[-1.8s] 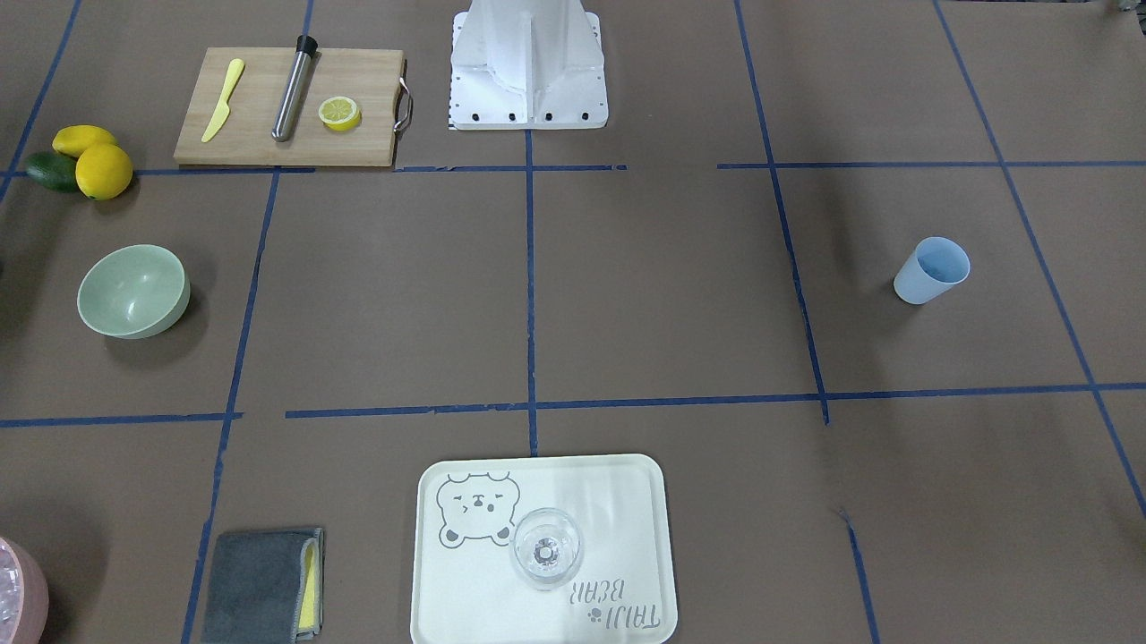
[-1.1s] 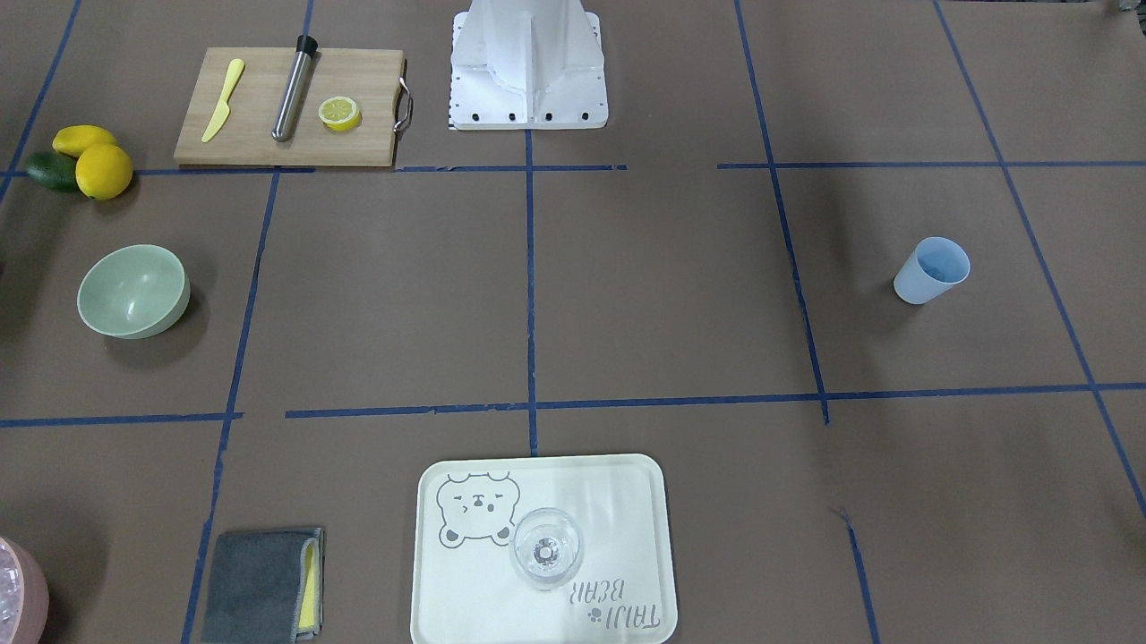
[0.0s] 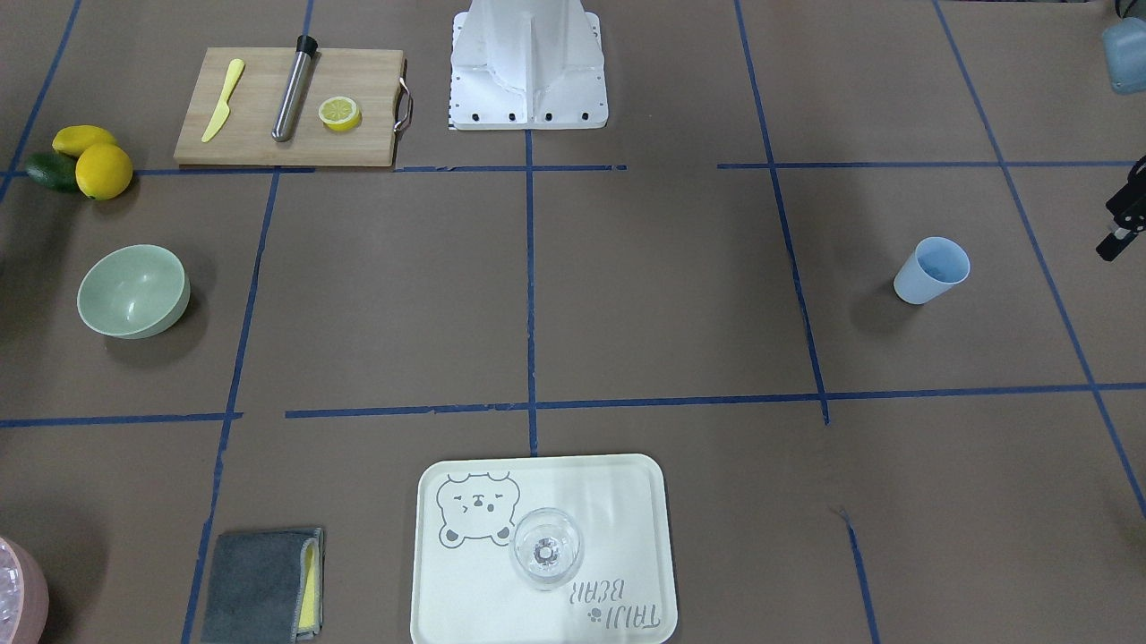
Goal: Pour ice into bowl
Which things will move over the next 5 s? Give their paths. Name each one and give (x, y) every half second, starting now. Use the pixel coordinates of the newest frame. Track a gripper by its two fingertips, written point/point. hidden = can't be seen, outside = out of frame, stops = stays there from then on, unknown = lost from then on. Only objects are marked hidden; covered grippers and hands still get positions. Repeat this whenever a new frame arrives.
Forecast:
light green bowl: (132, 292) (132, 292) (132, 292) (136, 290) (141, 288) (168, 278) (209, 266) (369, 251) (529, 250) (625, 262) (675, 265)
robot's left gripper: outside/(1105, 257) outside/(1078, 238) (1112, 241)/(1036, 225) (1101, 234)/(1025, 219) (1099, 236)/(1024, 221) (1069, 236)/(997, 222) (1041, 201)/(977, 190) (990, 205)/(933, 201) (962, 218)/(908, 219) (969, 233)/(914, 236) (965, 239)/(909, 243)
robot's right gripper: outside outside (121, 314)/(62, 320) (123, 294)/(69, 299) (113, 297)/(99, 299) (131, 282)/(128, 283) (201, 275)/(198, 275) (352, 266)/(350, 266) (509, 241)/(506, 241) (602, 264)/(599, 263) (639, 263)/(636, 262)

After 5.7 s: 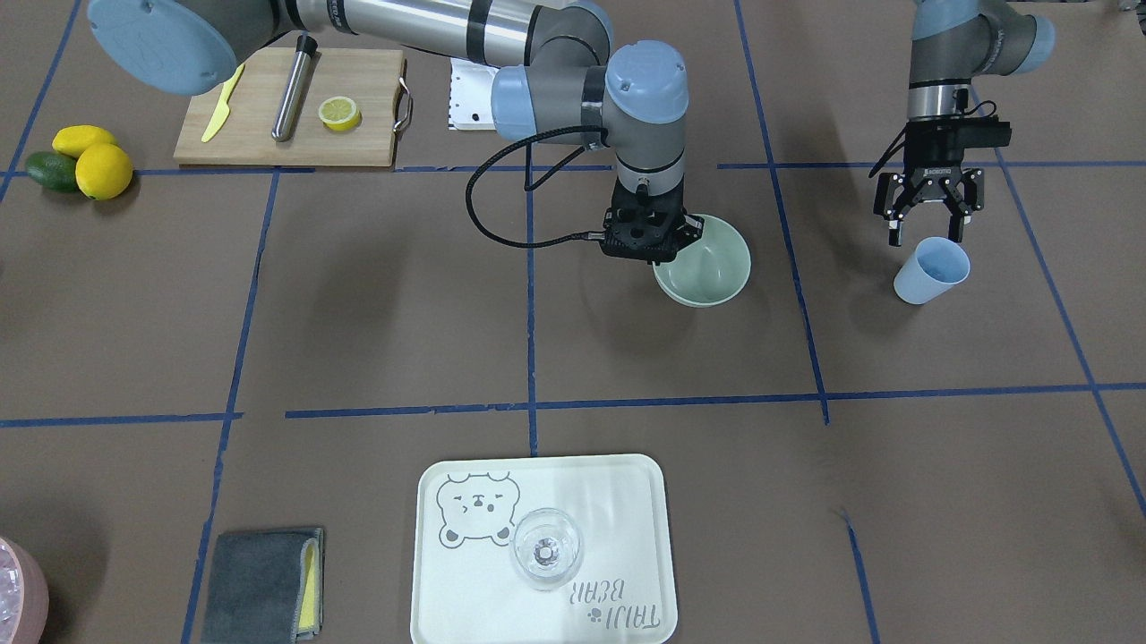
light blue cup: (931, 270) (931, 270) (931, 270) (931, 270) (931, 270) (932, 271) (934, 273) (922, 272) (903, 269) (881, 266) (843, 265)
robot's left gripper: (952, 243)/(897, 247) (947, 257)/(892, 262) (951, 262)/(896, 268) (945, 271)/(890, 277) (953, 273)/(898, 279) (950, 278)/(901, 283) (952, 284)/(911, 288) (942, 285)/(897, 288) (914, 286)/(864, 288) (918, 279)/(863, 286) (891, 278)/(841, 289)
robot's right gripper: (653, 259)/(651, 259) (674, 258)/(646, 254) (700, 248)/(638, 242) (672, 255)/(607, 248) (621, 274)/(556, 268) (575, 274)/(510, 268) (544, 267)/(478, 261) (511, 256)/(445, 252) (461, 243)/(395, 241) (446, 243)/(379, 241) (446, 242)/(380, 241)

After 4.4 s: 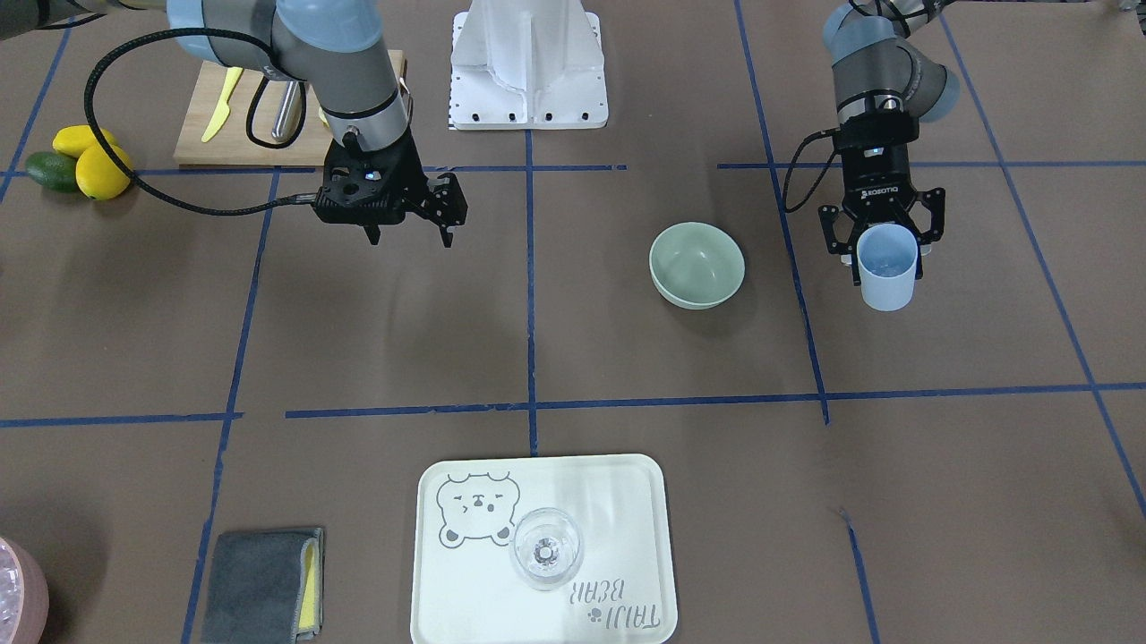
light blue cup: (886, 267) (848, 266) (813, 264) (809, 259) (806, 253) (804, 247) (802, 241) (802, 239) (802, 237) (799, 232) (794, 227)
robot's left gripper: (917, 279)/(863, 286) (899, 278)/(848, 288) (843, 276)/(801, 286) (829, 265)/(796, 279) (828, 257)/(803, 273) (819, 250)/(805, 267) (813, 244)/(809, 262) (812, 241)/(814, 258) (812, 239)/(815, 256) (811, 239)/(814, 257) (809, 230)/(807, 250)
robot's right gripper: (446, 243)/(379, 241) (446, 242)/(380, 241) (445, 242)/(378, 241) (441, 240)/(374, 239) (420, 239)/(355, 240) stops

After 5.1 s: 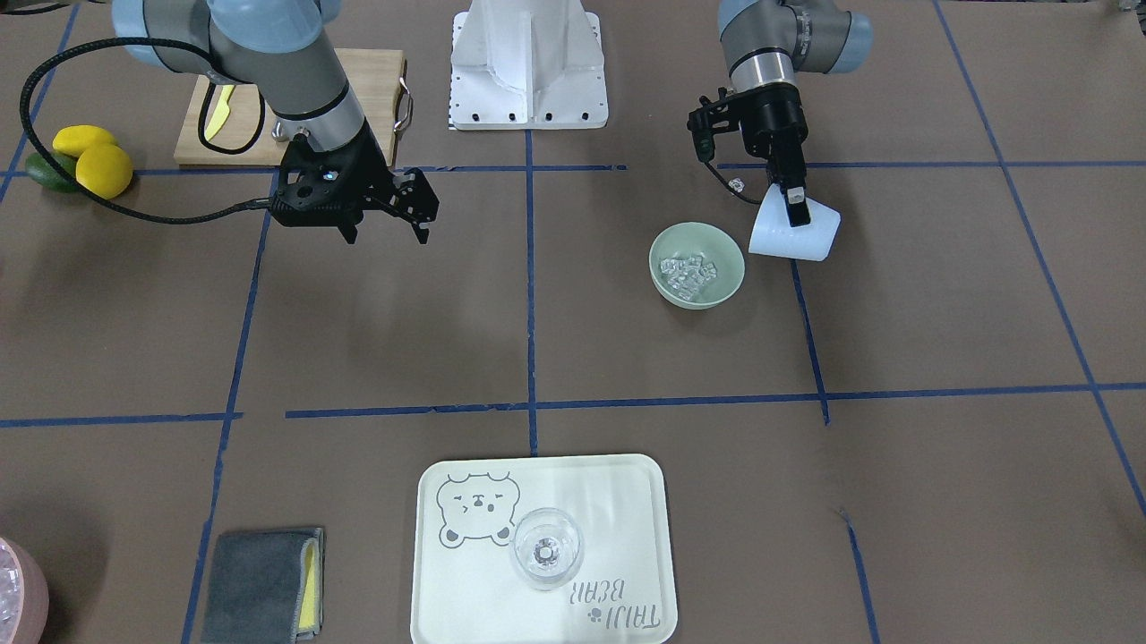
light blue cup: (793, 225) (799, 230) (805, 234) (811, 238) (871, 241) (933, 245) (971, 249) (980, 255) stops
robot's left gripper: (806, 229)/(802, 247) (785, 236)/(778, 246) (802, 244)/(776, 247) (838, 254)/(793, 256) (898, 254)/(846, 256) (967, 263)/(914, 262) (999, 267)/(947, 264) (1003, 271)/(955, 267) (1004, 276)/(957, 272) stops
robot's right gripper: (422, 239)/(357, 240) (424, 238)/(359, 239) (438, 234)/(373, 234) (471, 218)/(408, 218) (508, 208)/(446, 209) (594, 227)/(533, 229) (671, 252)/(610, 251) (683, 267)/(622, 263) (678, 268)/(622, 263) (657, 267)/(642, 266) (670, 262)/(667, 262)

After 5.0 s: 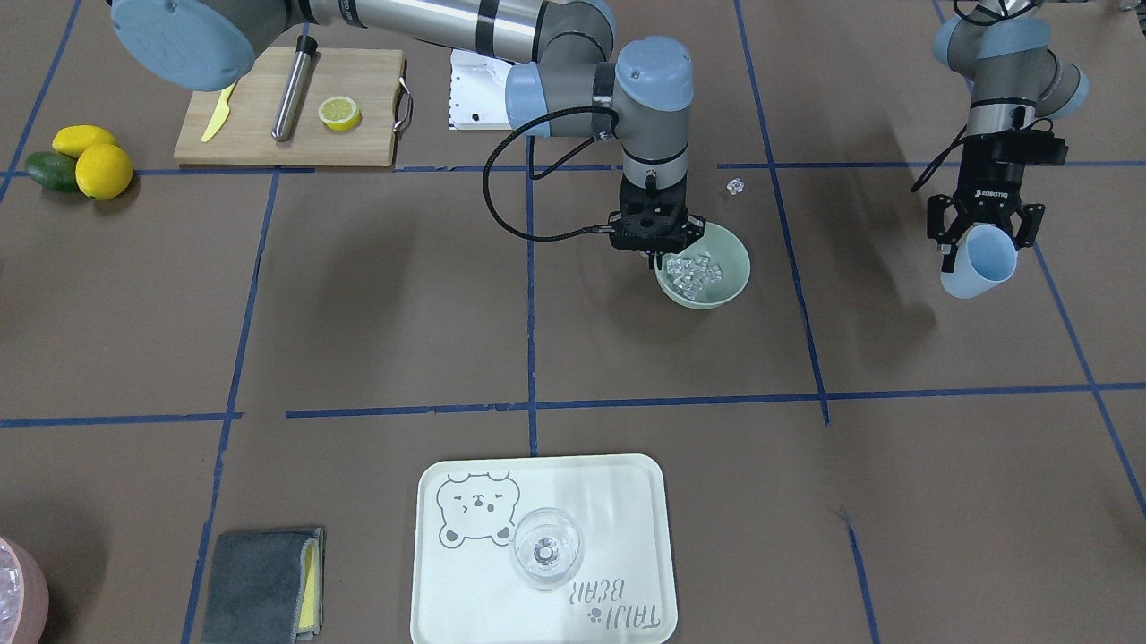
light green bowl: (702, 265) (650, 261) (597, 257) (545, 252) (459, 268) (407, 281) (359, 287) (284, 283) (198, 282) (161, 285) (123, 289)
light blue cup: (979, 261) (973, 266) (967, 272) (960, 277) stops
pile of ice cubes: (693, 274) (644, 271) (595, 268) (547, 265) (464, 280) (416, 292) (369, 296) (295, 294) (215, 292) (178, 295) (142, 297)
robot's left gripper: (995, 277)/(949, 273) (988, 280)/(945, 276) (980, 289)/(939, 286) (983, 290)/(934, 286) (988, 285)/(927, 280) (984, 276)/(921, 268) (1007, 276)/(941, 268) (1032, 290)/(959, 282) (1068, 318)/(986, 308) (1136, 320)/(1047, 307) outside/(1072, 302)
robot's right gripper: (669, 262)/(666, 262) (684, 255)/(680, 255) (622, 250)/(619, 250) (501, 253)/(498, 253) (410, 267)/(407, 267) (360, 281)/(357, 281) (324, 287)/(321, 286) (247, 283)/(243, 282) (134, 283)/(130, 283) (68, 290)/(63, 290) (37, 289)/(5, 290)

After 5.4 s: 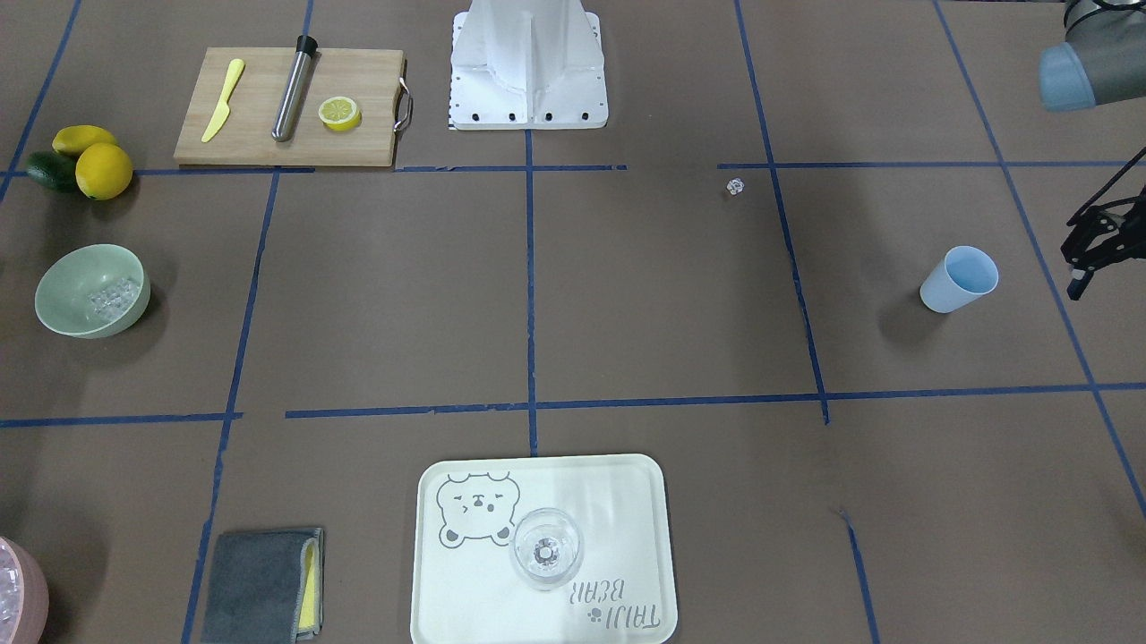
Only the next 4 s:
robot's left gripper: outside/(1084, 297) outside outside outside stops

